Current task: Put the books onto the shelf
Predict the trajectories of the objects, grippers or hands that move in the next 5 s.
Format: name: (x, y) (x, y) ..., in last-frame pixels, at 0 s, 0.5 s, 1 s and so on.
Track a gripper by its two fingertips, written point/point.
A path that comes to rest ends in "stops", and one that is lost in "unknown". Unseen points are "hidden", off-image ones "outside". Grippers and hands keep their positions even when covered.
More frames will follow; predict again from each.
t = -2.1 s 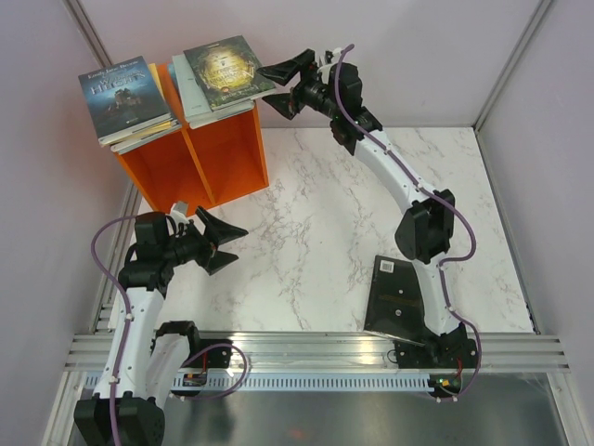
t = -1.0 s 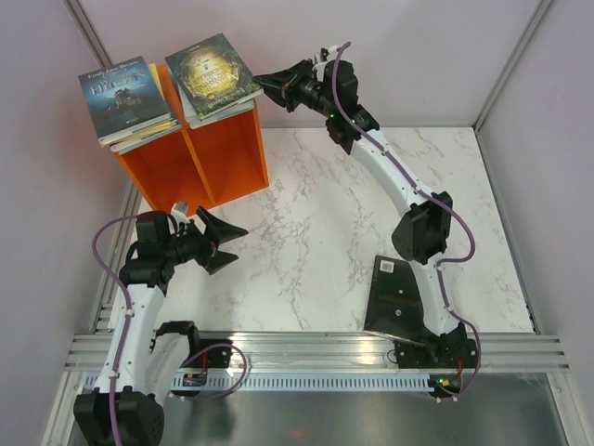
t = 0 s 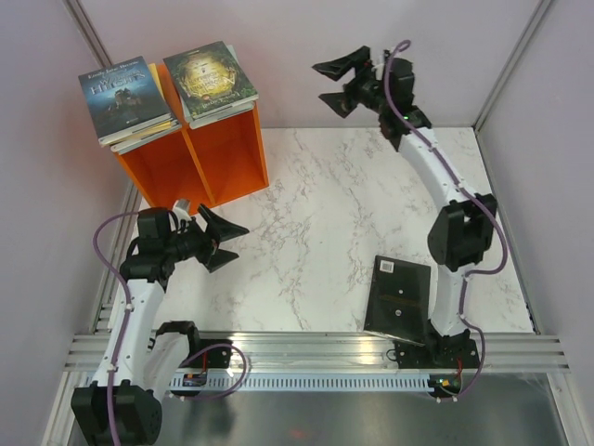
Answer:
black book with barcode: (398, 299) (398, 299) (398, 299) (399, 299) (389, 287) (362, 257) (336, 227) (317, 204) (316, 197) (320, 158) (304, 116)
robot's left gripper: (238, 253)/(247, 231) (287, 278)/(309, 265) (328, 310)/(353, 304) (366, 312)/(388, 301) (380, 310)/(383, 309) (351, 280)/(353, 278) (308, 227)/(308, 224) (304, 220)/(305, 218) (303, 215)/(303, 212) (289, 229)/(299, 209) (263, 265)/(276, 248)
robot's right gripper: (317, 67)/(323, 94) (401, 185)/(425, 207) (406, 263)/(435, 282) (394, 287)/(421, 306) (390, 289)/(417, 309) (374, 211)/(393, 233) (356, 210)/(370, 233) (332, 209)/(344, 229) (339, 205)/(341, 208) (341, 181)/(342, 184) (335, 66)/(336, 69)

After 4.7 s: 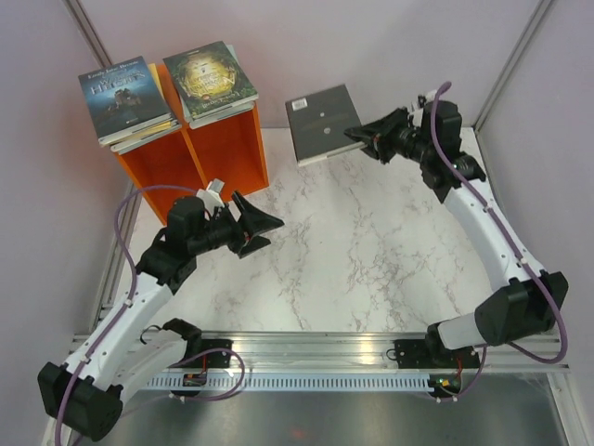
black book with barcode: (324, 125) (287, 109) (250, 93) (213, 77) (218, 80) (224, 83) (227, 86) (225, 87) (220, 88) (214, 88) (211, 84)
robot's left gripper: (270, 239)/(282, 222) (260, 269)/(274, 252) (255, 270)/(269, 253) (251, 269)/(266, 253) (250, 267)/(266, 251) (252, 267)/(267, 250) (252, 267)/(268, 251) (253, 267)/(268, 250) (254, 267)/(269, 251) (254, 268)/(268, 252) (251, 272)/(265, 257)
robot's right gripper: (347, 133)/(348, 136) (286, 48)/(286, 52) (237, 90)/(238, 94) (237, 78)/(240, 88) (240, 70)/(245, 94) (247, 83)/(253, 106) (258, 99)/(264, 115) (267, 91)/(271, 107) (272, 97)/(274, 102) (263, 93)/(264, 97) (250, 90)/(251, 95)

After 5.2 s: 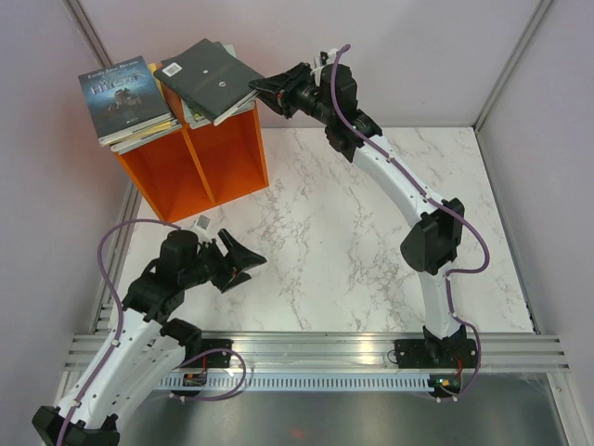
robot's left gripper: (250, 274)/(264, 259) (248, 276)/(262, 260) (245, 280)/(259, 264) (245, 281)/(259, 265) (245, 281)/(259, 265) (241, 281)/(256, 266) (235, 281)/(252, 266) (228, 275)/(248, 260) (203, 227)/(234, 217) (184, 228)/(214, 220) (186, 218)/(215, 213)
robot's right gripper: (252, 84)/(254, 89) (255, 82)/(257, 86) (241, 81)/(251, 101) (245, 96)/(261, 121) (226, 114)/(230, 120) (206, 121)/(206, 122) (202, 118)/(203, 119) (227, 148)/(234, 154) (292, 189)/(317, 186) (357, 202)/(391, 201) (365, 214)/(401, 211)

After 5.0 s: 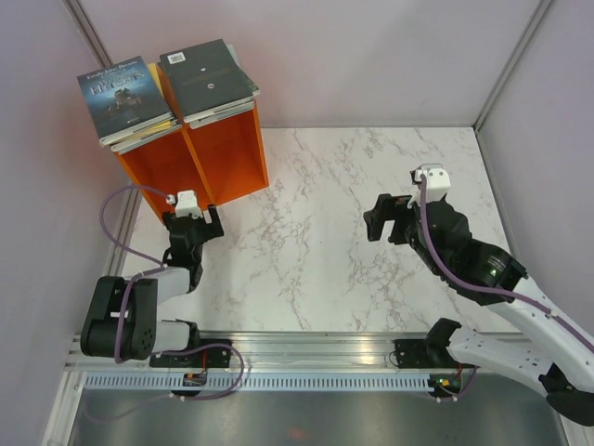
robot's right gripper: (366, 213)/(402, 210) (357, 224)/(392, 220) (364, 238)/(396, 233) (388, 221)/(420, 220) (410, 217)/(441, 221) (404, 213)/(434, 215) (401, 212)/(431, 213) stops

